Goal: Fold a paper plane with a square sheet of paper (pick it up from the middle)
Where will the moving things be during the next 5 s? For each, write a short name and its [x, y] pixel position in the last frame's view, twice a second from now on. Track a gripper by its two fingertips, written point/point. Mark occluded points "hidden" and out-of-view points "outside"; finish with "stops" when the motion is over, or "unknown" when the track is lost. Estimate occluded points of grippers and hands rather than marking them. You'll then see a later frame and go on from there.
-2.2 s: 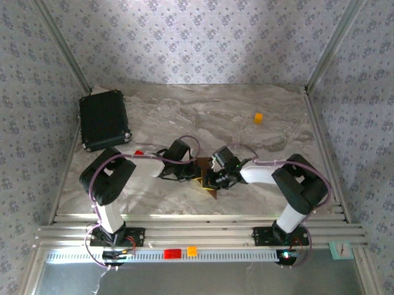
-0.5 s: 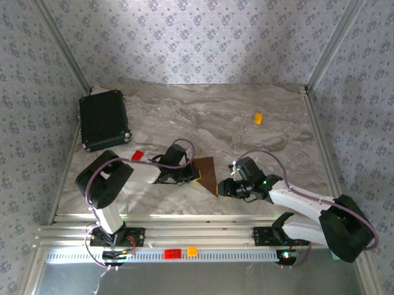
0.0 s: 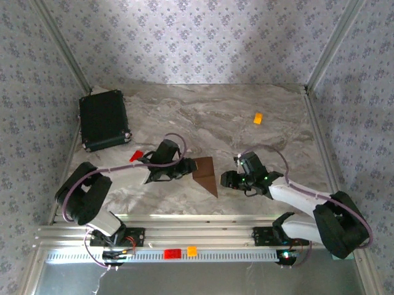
robot's left gripper: [190, 171]/[196, 168] [184, 173]/[191, 169] [186, 174]/[192, 169] [186, 175]/[193, 170] [190, 173]/[197, 167] [197, 168]/[204, 163] [204, 164]/[204, 164] [199, 163]/[200, 162] [202, 159]/[204, 157] stops
robot's right gripper: [221, 180]/[229, 182] [215, 179]/[221, 180] [213, 180]/[219, 181] [213, 179]/[215, 179] [215, 177]/[216, 177] [218, 176]/[218, 176] [218, 176]/[221, 178] [212, 181]/[218, 179] [210, 187]/[217, 180] [214, 183]/[219, 178] [215, 183]/[219, 180]

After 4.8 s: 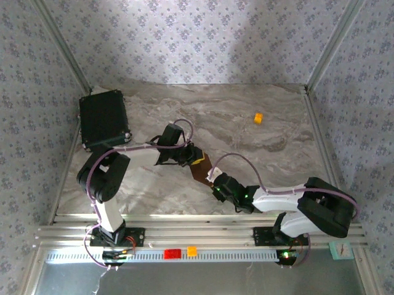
robot's left gripper: [202, 159]/[204, 158] [203, 159]/[204, 158] [203, 159]/[204, 158] [203, 159]/[204, 158] [202, 160]/[204, 159] [203, 161]/[204, 160] [203, 160]/[204, 159] [203, 159]/[205, 158] [203, 159]/[205, 158] [181, 155]/[190, 148] [178, 162]/[184, 157]
robot's right gripper: [215, 184]/[220, 180] [215, 183]/[219, 180] [216, 183]/[219, 180] [217, 182]/[219, 180] [216, 180]/[220, 177] [216, 180]/[218, 178] [217, 180]/[219, 178] [215, 180]/[217, 178] [216, 179]/[216, 178] [212, 181]/[212, 181] [209, 178]/[209, 178]

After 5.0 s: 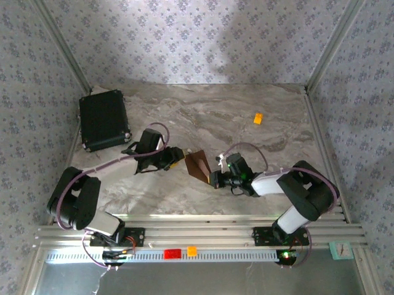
robot's left gripper: [178, 162]/[184, 157] [188, 164]/[191, 162] [200, 159]/[201, 158] [200, 163]/[201, 162] stops

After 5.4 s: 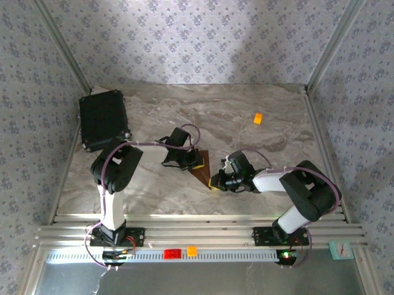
brown folded paper: [200, 166] [201, 167] [201, 168] [203, 170] [203, 170] [203, 170] [203, 170] [203, 170] [203, 170] [204, 172] [205, 177]
robot's right gripper: [210, 185]/[210, 185] [211, 187]/[211, 187] [211, 189]/[212, 189] [212, 191]/[214, 192] [214, 182]/[214, 182] [204, 181]/[204, 181] [207, 186]/[208, 187] [214, 198]/[215, 198] [210, 181]/[211, 182] [206, 181]/[206, 181] [207, 188]/[207, 188]

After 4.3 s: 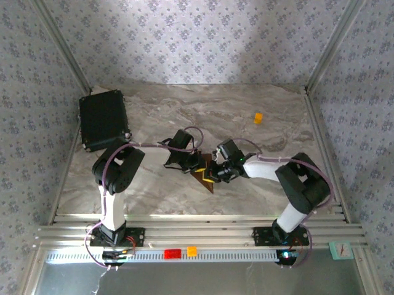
brown folded paper: [203, 170] [204, 175] [205, 180] [206, 181] [206, 181] [206, 181] [206, 181] [208, 181] stops
robot's left gripper: [205, 168]/[205, 168] [204, 168]/[206, 167] [206, 170]/[207, 170] [204, 176]/[205, 175] [197, 166]/[198, 166] [192, 161]/[193, 160] [205, 167]/[206, 166] [206, 171]/[207, 171] stops
robot's right gripper: [204, 178]/[204, 178] [206, 184]/[206, 184] [209, 191]/[209, 191] [210, 191]/[210, 192] [210, 192]/[210, 192] [211, 192]/[211, 192] [211, 192]/[211, 192] [214, 190]/[214, 190] [208, 186]/[208, 186] [218, 198]/[219, 199] [212, 189]/[213, 190]

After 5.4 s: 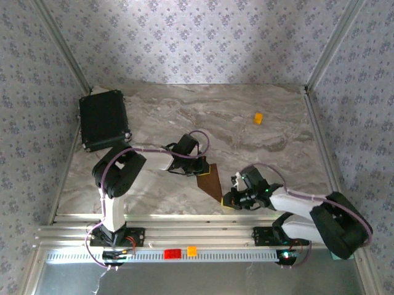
robot's left gripper: [208, 172]/[208, 172] [208, 172]/[208, 171] [208, 171]/[208, 171] [209, 167]/[210, 167] [211, 179]/[211, 179] [206, 175]/[207, 175] [212, 182]/[212, 182] [200, 169]/[200, 169] [207, 165]/[207, 165] [199, 164]/[199, 164] [196, 156]/[196, 156]
robot's right gripper: [222, 204]/[222, 204] [219, 193]/[219, 193] [216, 189]/[217, 189] stops

